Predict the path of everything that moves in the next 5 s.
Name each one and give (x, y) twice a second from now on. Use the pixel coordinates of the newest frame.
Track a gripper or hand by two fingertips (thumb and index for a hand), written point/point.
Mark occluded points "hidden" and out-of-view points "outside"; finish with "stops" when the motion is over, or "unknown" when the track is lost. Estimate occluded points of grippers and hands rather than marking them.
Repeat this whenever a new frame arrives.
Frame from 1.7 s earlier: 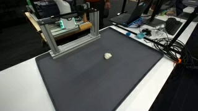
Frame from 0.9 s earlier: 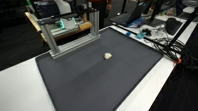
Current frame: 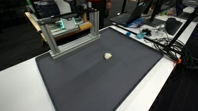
gripper: outside outside (79, 2)/outside (78, 2)/outside (78, 4)/(89, 3) (77, 6)/(88, 4) (78, 6)/(88, 5) (79, 7)/(86, 6) (81, 7)/(87, 6) (80, 7)/(87, 6) (81, 7)/(86, 6)

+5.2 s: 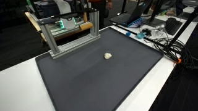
wooden dough roller: (86, 20) (94, 17) (110, 16) (112, 18) (110, 26) (112, 39) (112, 43) (112, 43) (111, 45) (112, 46) (110, 49)
human hand: (108, 7)/(110, 9) (108, 6)/(109, 8) (111, 8)/(113, 10) (120, 11)/(122, 12) (118, 10)/(119, 11) outside outside outside outside outside outside
gripper: (81, 7)/(86, 6) (88, 2)/(93, 1) outside outside (109, 12)/(114, 11) (111, 32)/(116, 30) (112, 33)/(117, 31) (112, 33)/(117, 31) (110, 35)/(115, 33) (113, 36)/(117, 34) (110, 39)/(114, 37)

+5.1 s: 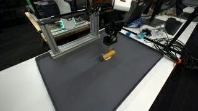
wooden dough roller: (109, 49) (108, 49) (106, 49) (101, 46) (103, 46) (105, 48) (107, 49) (109, 52) (112, 55) (117, 54) (116, 38)
gripper: (109, 40)/(114, 38) (108, 40)/(113, 38) (106, 40)/(111, 38) (101, 40)/(106, 39) (103, 38)/(109, 37) (105, 38)/(110, 36) (108, 42)/(113, 40) (111, 43)/(116, 42) (113, 46)/(118, 44) (118, 49)/(123, 47) (120, 23)/(123, 20)

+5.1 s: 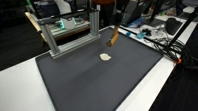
wooden dough roller: (115, 32) (112, 31) (106, 33) (99, 36) (105, 40) (107, 42) (106, 45) (104, 49) stops
gripper: (118, 18)/(121, 15) (115, 18)/(117, 15) (108, 20)/(107, 16) (103, 25)/(102, 21) (109, 29)/(106, 26) (107, 29)/(104, 26) (107, 35)/(104, 33) (107, 39)/(104, 36) (110, 38)/(106, 36) stops

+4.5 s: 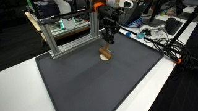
wooden dough roller: (106, 48) (106, 49) (105, 50) (104, 49) (104, 45) (103, 41) (99, 30) (93, 21) (92, 20) (92, 19) (91, 18)
human hand: outside outside outside outside outside (118, 13)/(119, 15) (120, 12)/(121, 14) (122, 11)/(123, 13) (124, 11)/(125, 13) (125, 11)/(127, 13) (125, 12)/(127, 13)
gripper: (111, 38)/(107, 35) (111, 38)/(107, 36) (109, 40)/(105, 37) (109, 41)/(105, 38) (105, 46)/(101, 42) (104, 41)/(102, 38) (100, 13)/(100, 11) (89, 7)/(91, 6) (88, 7)/(92, 5) (89, 3)/(94, 2) (87, 5)/(92, 4)

